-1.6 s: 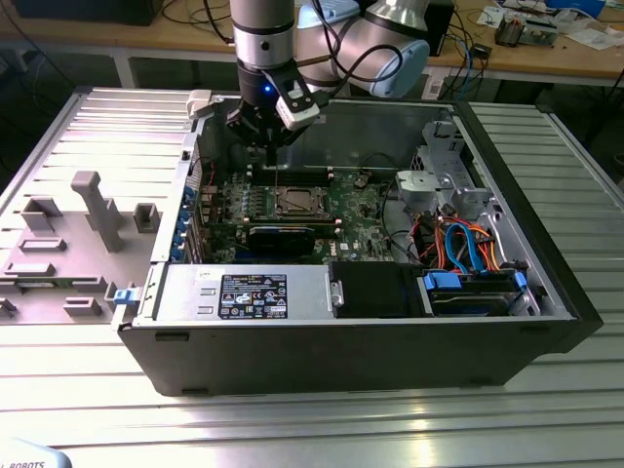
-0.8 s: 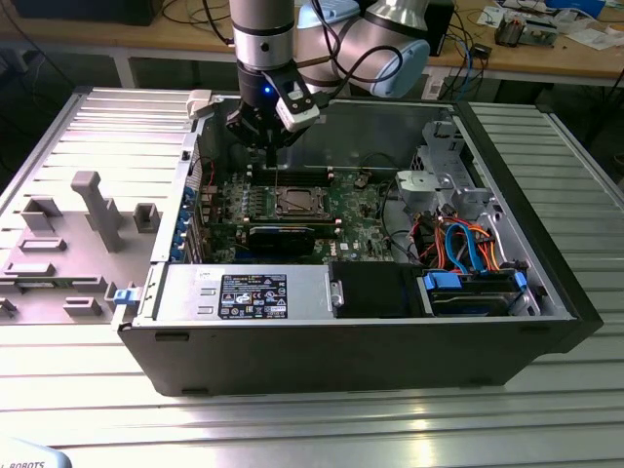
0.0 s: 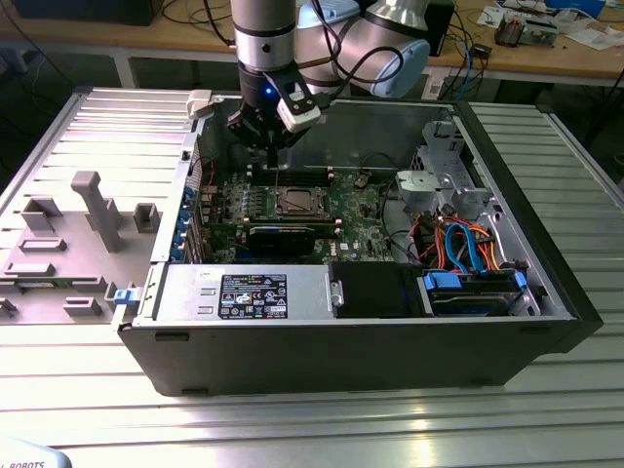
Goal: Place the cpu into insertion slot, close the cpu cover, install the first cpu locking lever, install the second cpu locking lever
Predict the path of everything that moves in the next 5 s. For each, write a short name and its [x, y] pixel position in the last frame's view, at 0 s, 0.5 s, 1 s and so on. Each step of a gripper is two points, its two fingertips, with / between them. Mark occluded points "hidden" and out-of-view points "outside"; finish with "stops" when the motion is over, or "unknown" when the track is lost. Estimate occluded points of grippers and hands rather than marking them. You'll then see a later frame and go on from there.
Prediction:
metal CPU locking lever: [278, 175] [283, 176] [288, 177] [292, 177] stops
gripper: [274, 166]/[273, 166] [277, 168]/[277, 168] [280, 170]/[280, 170] [284, 173]/[284, 173] [285, 175]/[284, 175] [285, 175]/[285, 175] [285, 175]/[285, 175] [285, 175]/[285, 175] [290, 177]/[289, 177] [292, 175]/[291, 175] [295, 176]/[295, 176]

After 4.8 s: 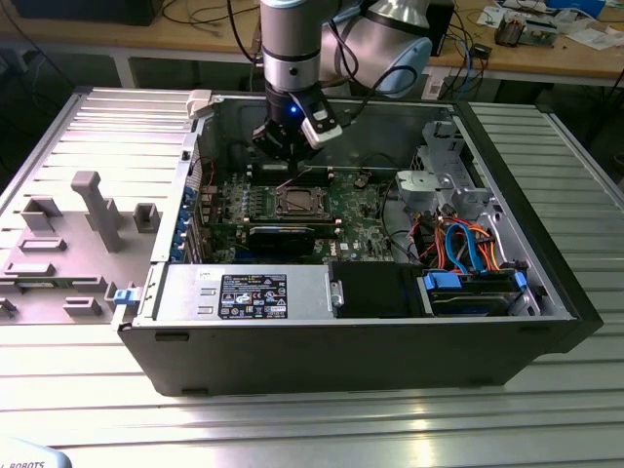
gripper: [294, 175]/[293, 175] [299, 176]/[299, 176] [303, 178]/[303, 178] [303, 178]/[303, 178] [303, 179]/[303, 179] [304, 179]/[303, 179] [304, 180]/[304, 180] [306, 181]/[306, 181] stops

